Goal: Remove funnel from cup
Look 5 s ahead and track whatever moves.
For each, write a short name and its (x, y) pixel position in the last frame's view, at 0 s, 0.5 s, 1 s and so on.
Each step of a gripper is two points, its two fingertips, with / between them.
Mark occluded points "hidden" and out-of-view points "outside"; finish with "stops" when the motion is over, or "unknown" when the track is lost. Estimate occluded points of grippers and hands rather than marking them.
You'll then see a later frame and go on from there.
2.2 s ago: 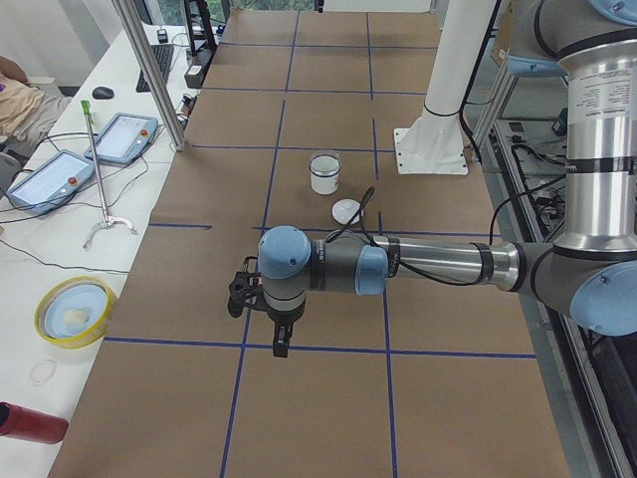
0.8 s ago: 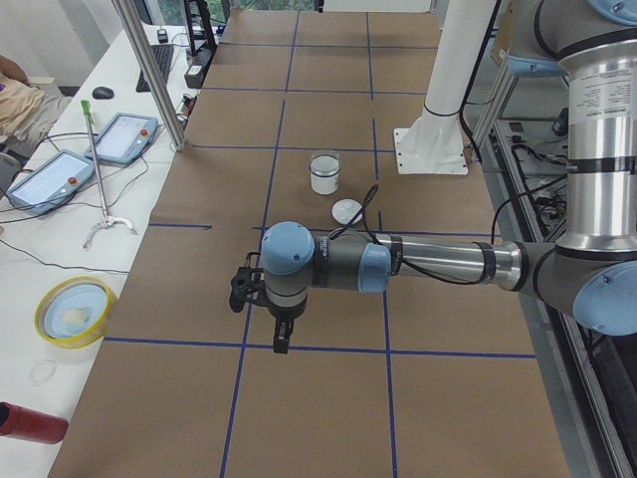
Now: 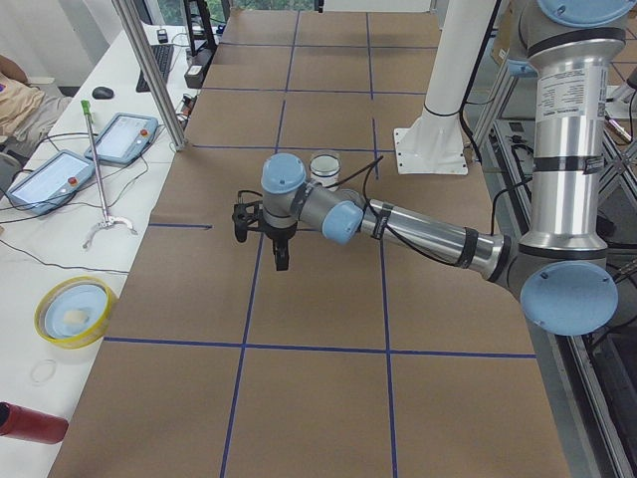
clear glass funnel: (324, 163) (324, 163) (324, 163) (324, 163) (324, 161) (323, 154) (322, 148) (301, 134) (276, 139) (248, 158) (241, 170)
robot's left gripper: (280, 267)/(277, 237) (292, 190)/(280, 168) (304, 154)/(292, 137) (320, 157)/(308, 142) (324, 160)/(314, 148) (322, 159)/(318, 153) (317, 141)/(316, 140) (303, 122)/(303, 122) (261, 122)/(260, 121) (236, 142)/(235, 142) (234, 158)/(233, 157)

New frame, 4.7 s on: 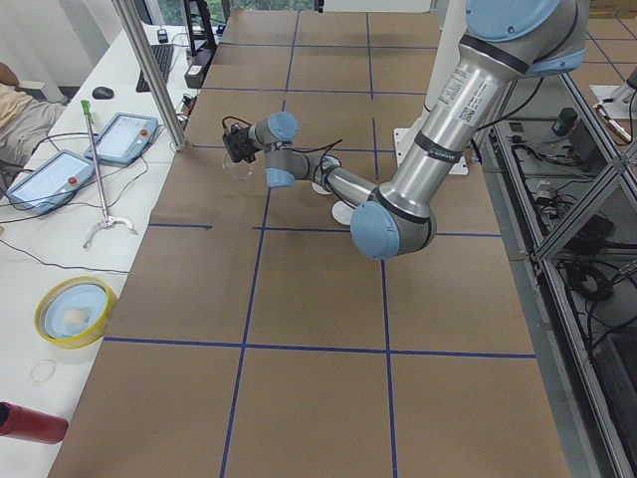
clear glass funnel: (238, 165) (242, 173) (245, 178) (248, 180) stops
robot's left gripper: (232, 150)/(232, 149) (235, 160)/(235, 159) (242, 166)/(242, 165) (247, 173)/(243, 165) (255, 172)/(244, 150) (281, 185)/(269, 162) (331, 213)/(317, 192) (354, 218)/(338, 202) (348, 211)/(334, 197) (354, 211)/(341, 199) (355, 212)/(346, 203)

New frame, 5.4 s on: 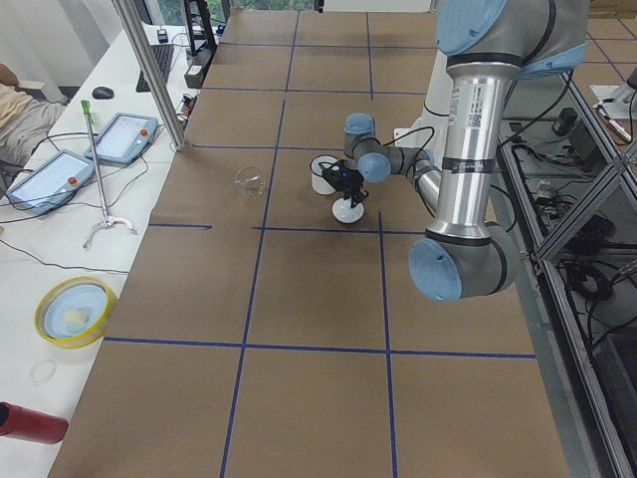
white round lid: (347, 210) (344, 192) (342, 174) (338, 160) (334, 159) (330, 159) (326, 160) stops
robot's left gripper: (353, 207)/(347, 202) (357, 190)/(350, 184) (350, 165)/(343, 159) (344, 156)/(338, 151) (339, 156)/(334, 151) (335, 157)/(330, 151) (331, 159)/(326, 153) stops

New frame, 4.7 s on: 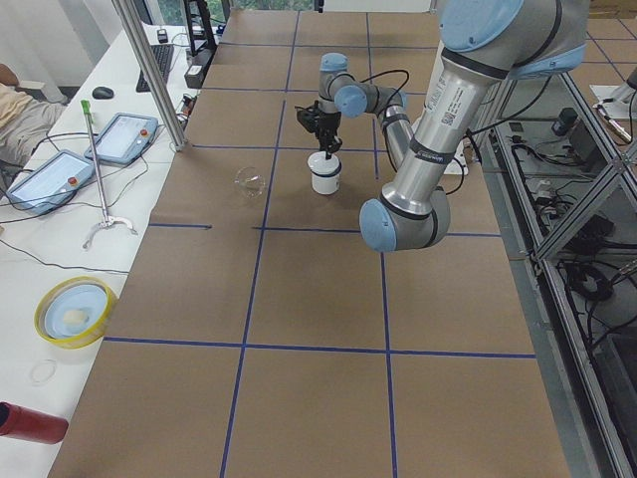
robot's left gripper: (328, 160)/(323, 154) (328, 160)/(323, 155) (328, 161)/(323, 156) (331, 163)/(321, 152) (327, 162)/(315, 147) (292, 189)/(288, 170) (261, 261)/(268, 234) (283, 323)/(291, 289) (290, 337)/(298, 301) (289, 338)/(295, 302) (292, 344)/(298, 308)

